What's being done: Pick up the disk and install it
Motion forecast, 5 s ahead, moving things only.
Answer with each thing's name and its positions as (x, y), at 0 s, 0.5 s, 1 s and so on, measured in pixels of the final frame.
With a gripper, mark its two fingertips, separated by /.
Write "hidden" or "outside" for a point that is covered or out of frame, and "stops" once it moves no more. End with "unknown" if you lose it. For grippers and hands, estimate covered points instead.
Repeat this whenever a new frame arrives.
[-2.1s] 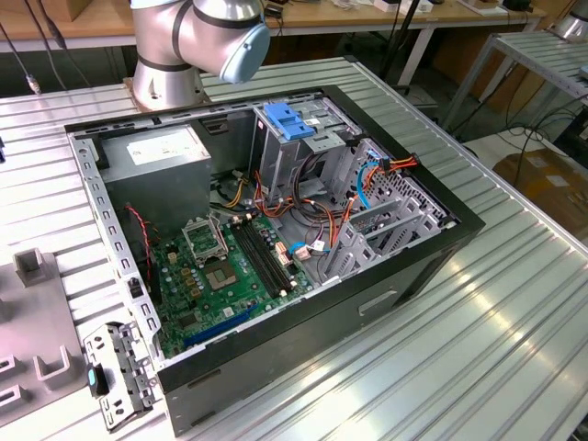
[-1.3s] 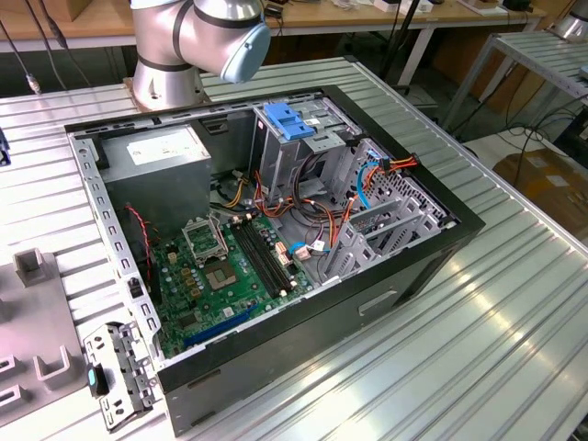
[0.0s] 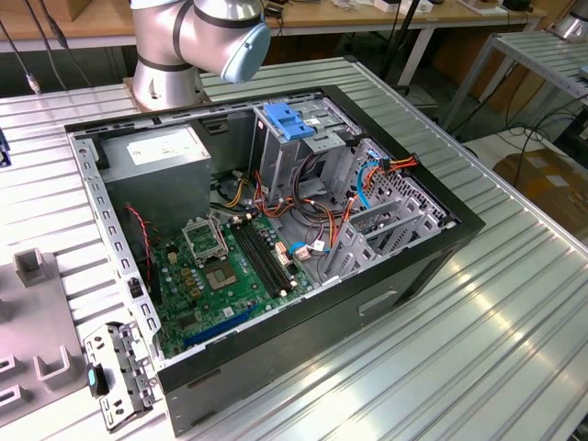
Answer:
hard disk in blue caddy: (0, 143) (0, 140) (0, 137) (0, 134) (0, 130) (0, 126) (1, 122) (1, 118) (1, 115) (2, 111) (3, 107)

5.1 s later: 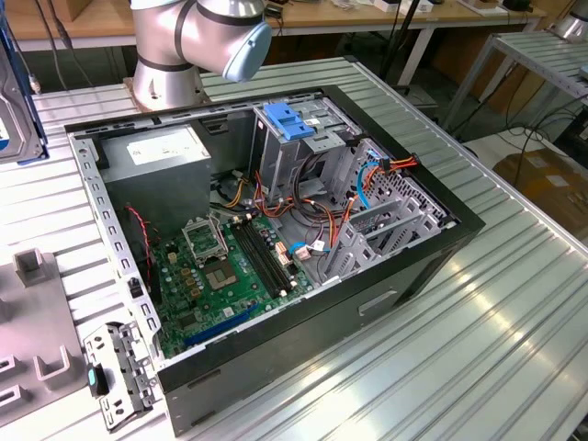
hard disk in blue caddy: (3, 107) (4, 105) (5, 102) (7, 98) (8, 96) (11, 96) (13, 96) (16, 96) (20, 101) (26, 104) (33, 103)

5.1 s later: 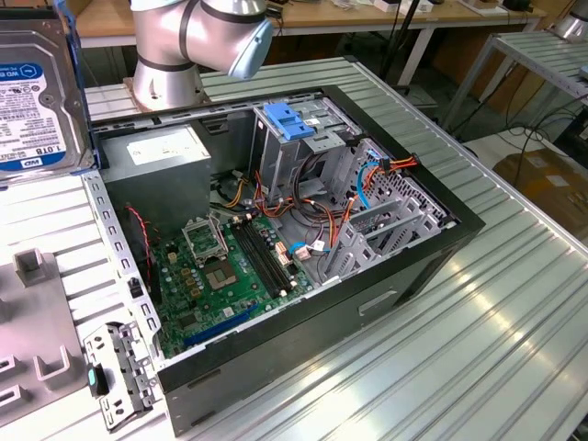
hard disk in blue caddy: (34, 103) (49, 99) (66, 95) (88, 91) (109, 88) (132, 85) (150, 83) (168, 81) (185, 79) (198, 78) (208, 77)
gripper: outside outside (7, 59)/(14, 80) (40, 57)/(48, 76) (78, 53)/(86, 72) (100, 52)/(109, 70) (119, 51)/(129, 68) (136, 49)/(146, 66) (158, 48)/(168, 64) (173, 46)/(184, 62) (178, 46)/(189, 62)

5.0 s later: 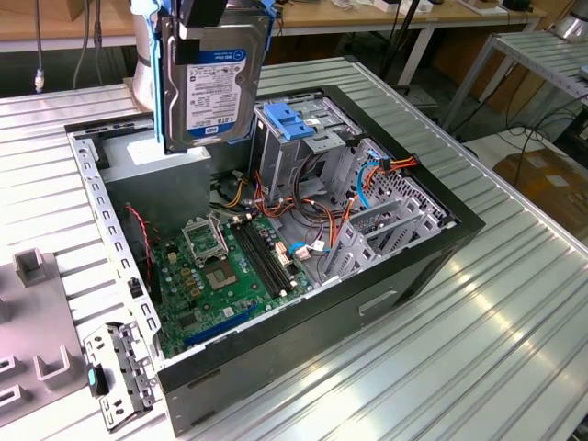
hard disk in blue caddy: (208, 77) (209, 77) (211, 79) (214, 82) (217, 86) (222, 92) (228, 100) (235, 110) (268, 117) (290, 121) (292, 122)
gripper: (178, 46)/(189, 62) (179, 46)/(190, 62) (179, 46)/(190, 62) (180, 48)/(192, 64) (185, 55)/(197, 71) (191, 62)/(203, 79) (197, 70)/(210, 88) (204, 79)/(217, 97) (239, 92)/(254, 111) (262, 91)/(277, 109) (264, 91)/(279, 109)

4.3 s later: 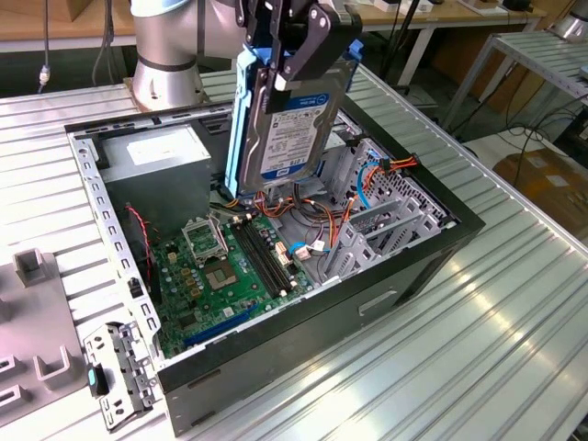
hard disk in blue caddy: (288, 121) (291, 122) (294, 122) (304, 123) (314, 123) (322, 128) (328, 136) (344, 148) (358, 147) (373, 151) (382, 155)
gripper: (262, 91)/(277, 109) (263, 91)/(278, 109) (267, 91)/(282, 109) (282, 91)/(298, 108) (291, 91)/(307, 108) (297, 97)/(312, 114) (306, 107)/(322, 125) (320, 118)/(338, 137) (341, 117)/(358, 135) (354, 122)/(371, 140) (367, 127)/(386, 145)

